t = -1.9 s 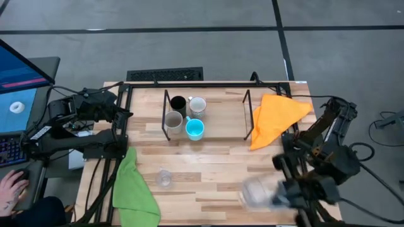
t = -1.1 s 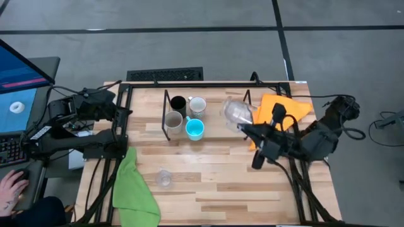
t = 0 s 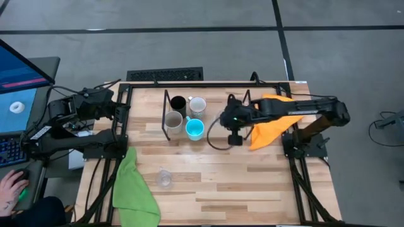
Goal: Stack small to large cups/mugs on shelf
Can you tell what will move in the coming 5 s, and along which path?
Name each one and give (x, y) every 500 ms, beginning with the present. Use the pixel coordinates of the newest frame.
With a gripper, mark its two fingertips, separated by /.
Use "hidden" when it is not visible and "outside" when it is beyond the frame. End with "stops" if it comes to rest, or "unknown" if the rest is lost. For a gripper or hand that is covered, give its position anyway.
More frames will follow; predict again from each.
clear plastic cup: (226, 117) hidden hidden hidden hidden hidden hidden hidden (218, 113) stops
robot's right gripper: (223, 126)/(223, 125) (222, 120)/(222, 120) (219, 115)/(219, 115) (218, 115)/(218, 115) (218, 115)/(218, 114) (216, 115)/(216, 111) (213, 113)/(214, 106) (198, 142)/(196, 132) (171, 197)/(167, 184) (164, 197)/(159, 186) (171, 187)/(167, 178)

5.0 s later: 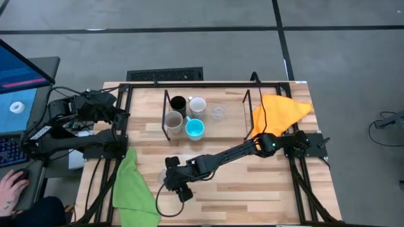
clear plastic cup: (165, 178) (180, 179) (194, 180) (204, 181) hidden (235, 154) (232, 131) hidden hidden hidden hidden
robot's right gripper: (171, 187)/(167, 178) (173, 181)/(173, 180) (166, 181)/(166, 181) (245, 221)/(245, 220) outside (235, 165)/(235, 165) (234, 141)/(234, 141) (222, 142)/(222, 141) (218, 132)/(218, 132) stops

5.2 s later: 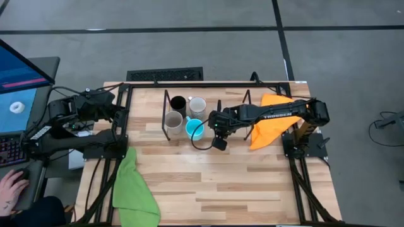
robot's left gripper: (125, 109)/(129, 111) (125, 109)/(129, 111) (125, 109)/(129, 111) (125, 109)/(129, 111) (126, 110)/(130, 112) (126, 110)/(130, 112) (132, 106)/(135, 108) (101, 98)/(101, 103) (119, 110)/(120, 115) (126, 116)/(127, 121) (130, 107)/(132, 111)
robot's right gripper: (216, 133)/(217, 133) (216, 133)/(216, 132) (215, 131)/(216, 131) (217, 132)/(217, 132) (216, 132)/(217, 130) (212, 133)/(214, 127) (208, 130)/(210, 122) (279, 115)/(276, 105) (273, 134)/(272, 125) (303, 154)/(296, 143) (258, 147)/(254, 139)

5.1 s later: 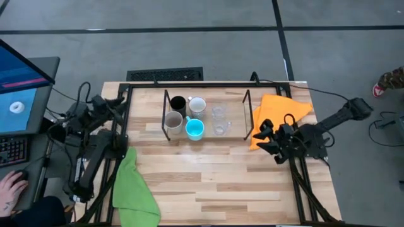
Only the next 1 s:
robot's left gripper: (126, 101)/(129, 104) (143, 100)/(144, 103) (157, 120)/(158, 125)
robot's right gripper: (256, 144)/(252, 136) (249, 136)/(247, 129) (243, 137)/(243, 129)

